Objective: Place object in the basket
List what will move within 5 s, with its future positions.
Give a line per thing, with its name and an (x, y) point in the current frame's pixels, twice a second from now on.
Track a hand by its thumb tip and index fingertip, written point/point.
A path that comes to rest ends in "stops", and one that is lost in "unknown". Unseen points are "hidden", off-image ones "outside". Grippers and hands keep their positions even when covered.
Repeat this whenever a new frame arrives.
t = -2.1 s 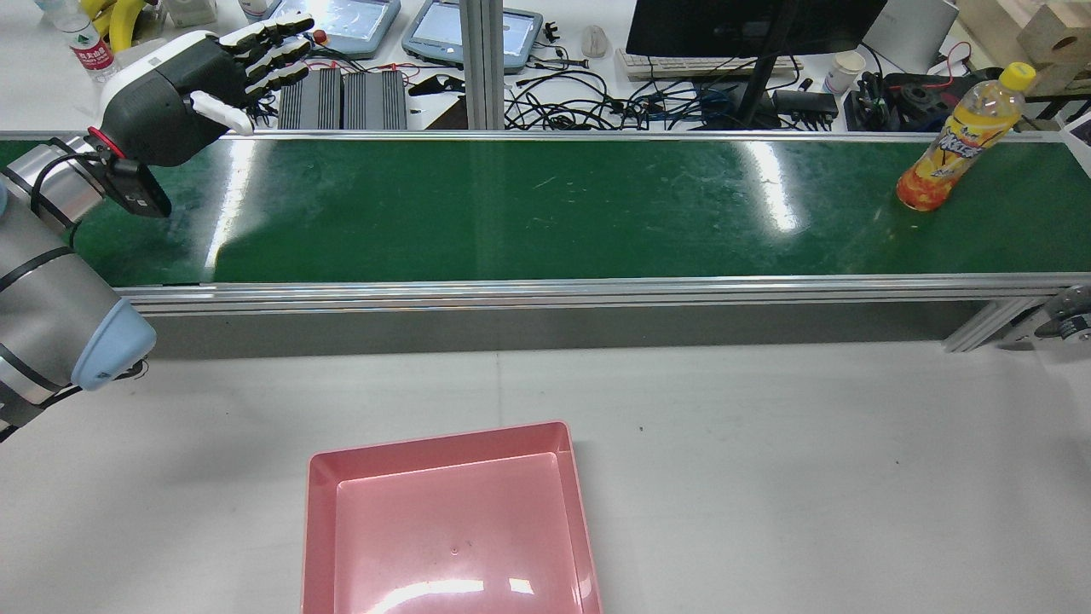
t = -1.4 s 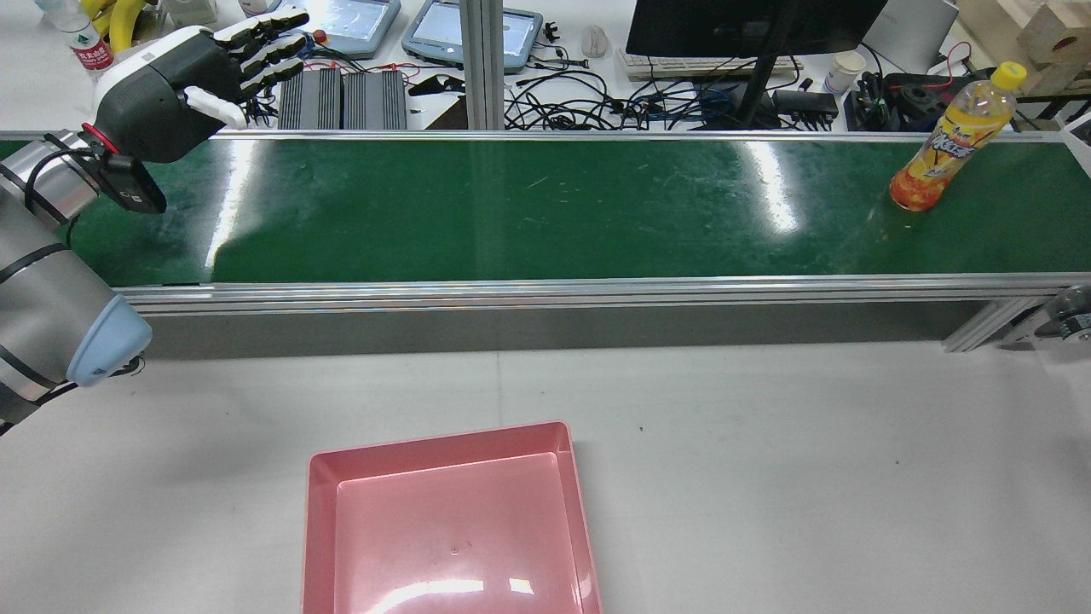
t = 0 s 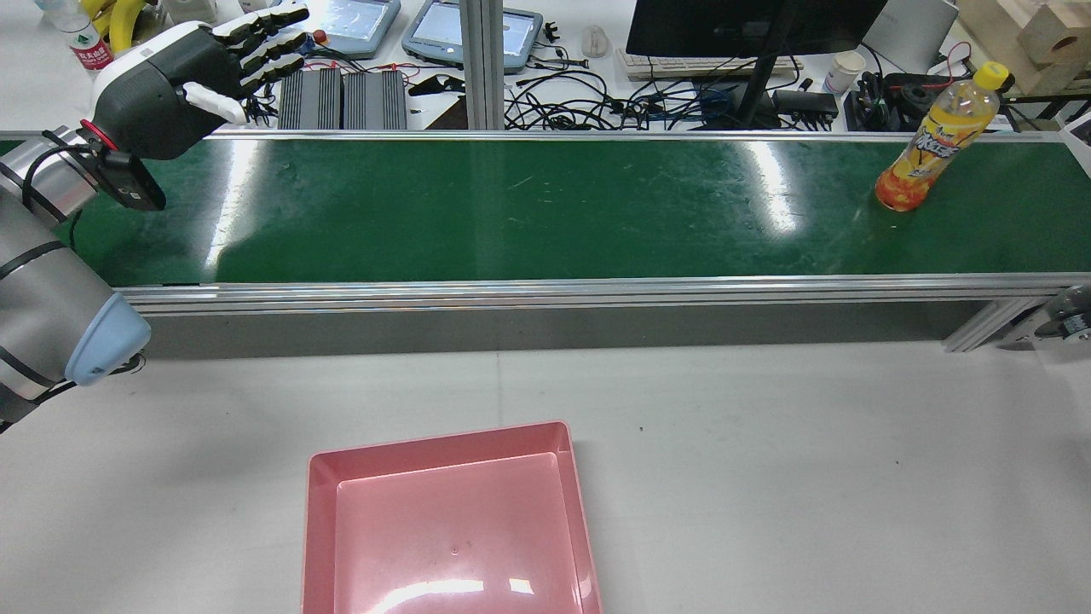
orange drink bottle with yellow cap: (939, 140) (933, 140) (927, 140) (922, 140) (916, 140) (911, 140) (905, 140) (898, 138) (892, 138) (886, 138) (880, 138)

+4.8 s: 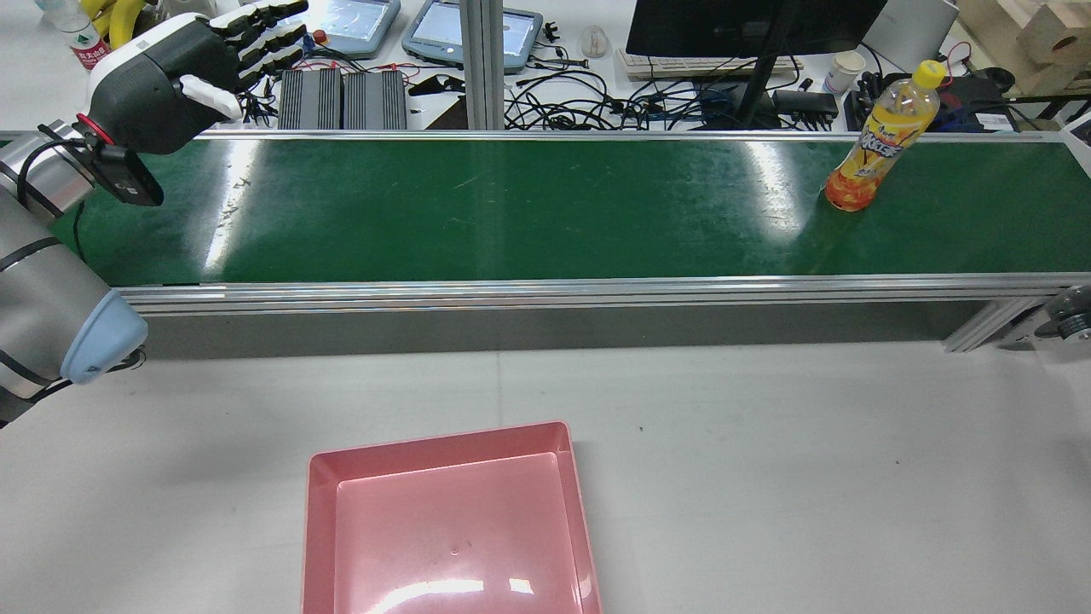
orange drink bottle with yellow cap: (883, 138) (876, 138) (871, 138) (865, 138) (859, 138) (854, 138) (849, 138) (842, 138) (837, 138) (831, 138) (826, 138)

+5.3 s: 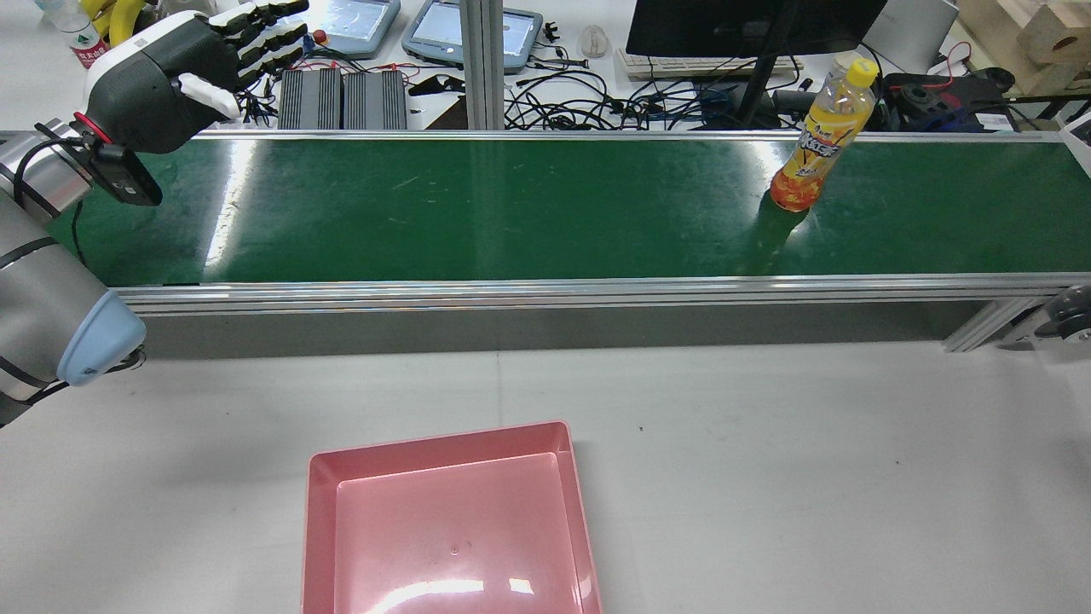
orange drink bottle with yellow cap: (822, 138) (817, 136) (811, 136) (806, 136) (800, 136) (794, 136) (789, 136) (782, 136) (777, 136) (771, 136) (765, 136)

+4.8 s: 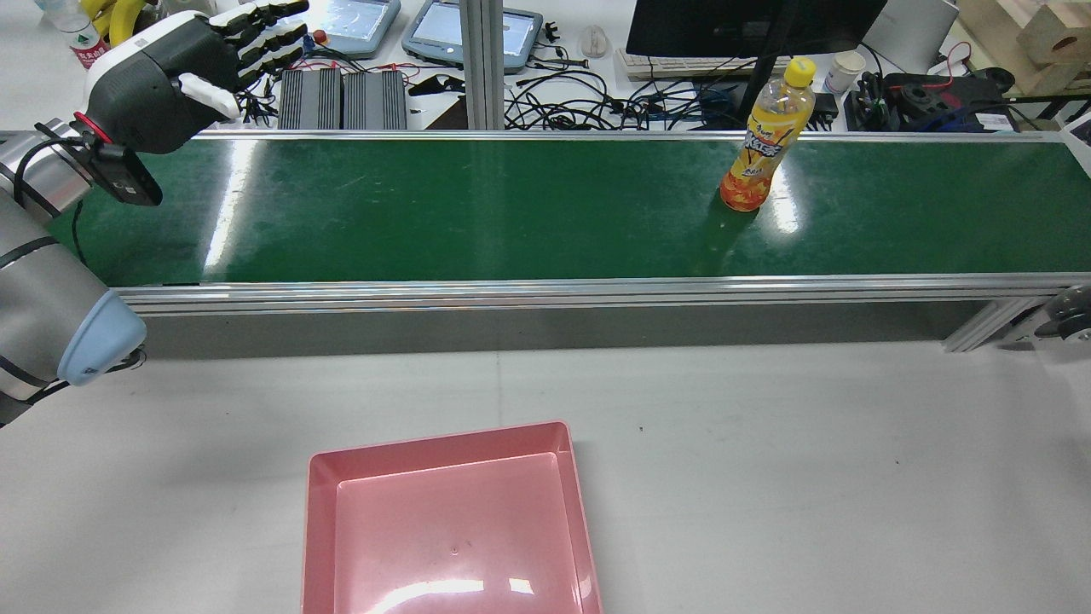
orange drink bottle with yellow cap: (767, 136) (762, 136) (756, 136) (751, 136) (746, 136) (739, 136) (734, 136) (728, 136) (723, 136) (716, 136) (711, 136)
left robot hand: (235, 116)/(305, 51) (235, 116)/(305, 51) (235, 116)/(305, 51) (235, 116)/(305, 51) (234, 114)/(304, 51) (239, 116)/(302, 57) (243, 117)/(303, 62) (244, 118)/(299, 57) (249, 126)/(305, 60) stops

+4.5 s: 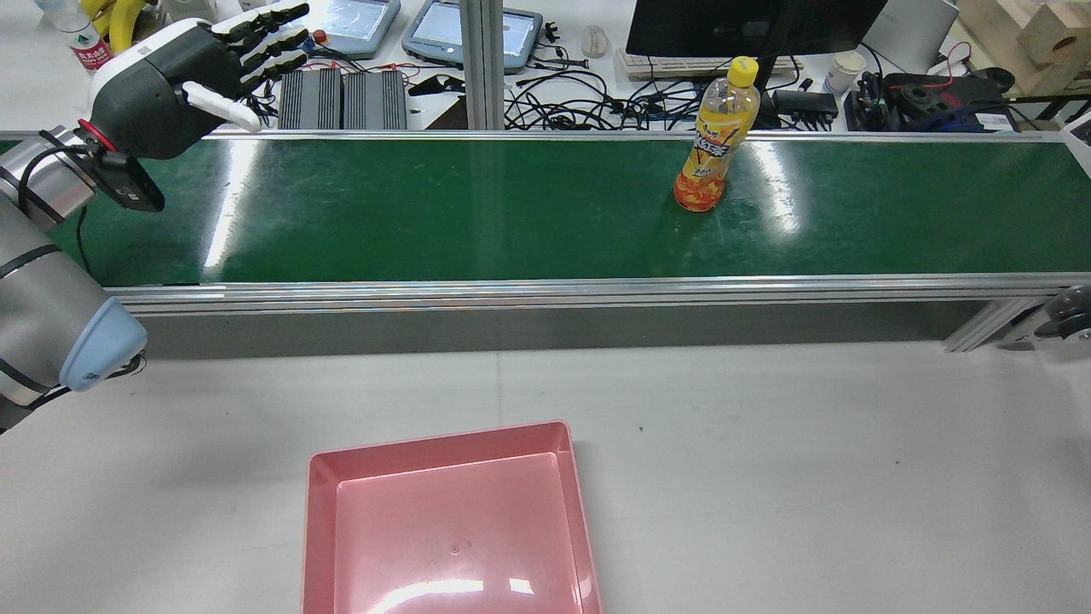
orange drink bottle with yellow cap: (716, 136) (711, 136) (706, 136) (700, 136) (695, 136) (690, 136) (685, 136) (678, 136) (672, 136) (665, 136) (659, 136)

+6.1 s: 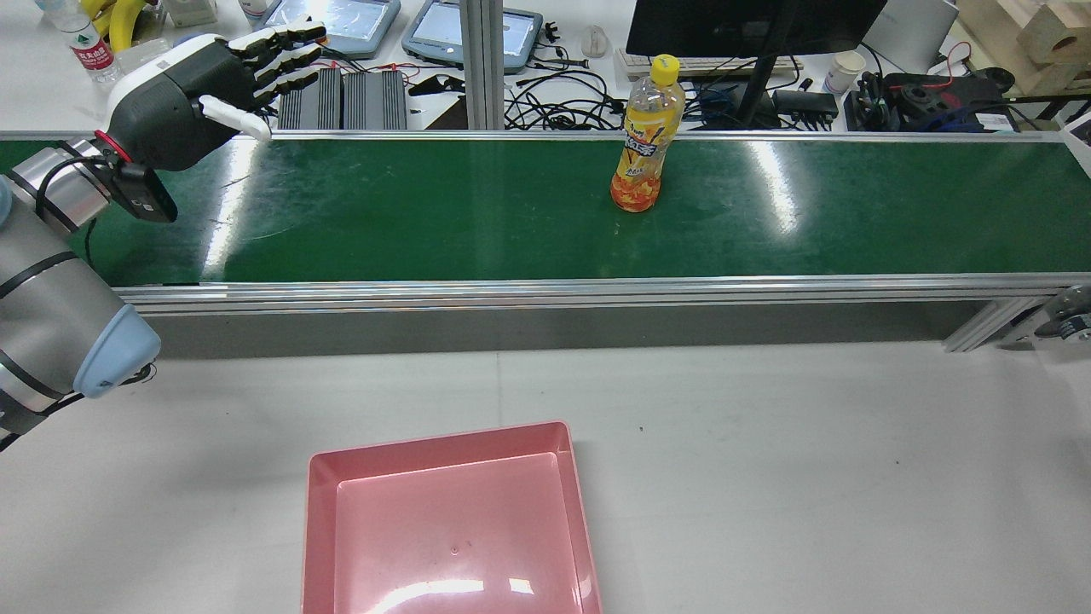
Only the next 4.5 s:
orange drink bottle with yellow cap: (648, 135) (641, 135) (635, 135) (630, 135) (623, 135) (617, 135) (610, 135) (603, 135) (597, 135) (591, 135)

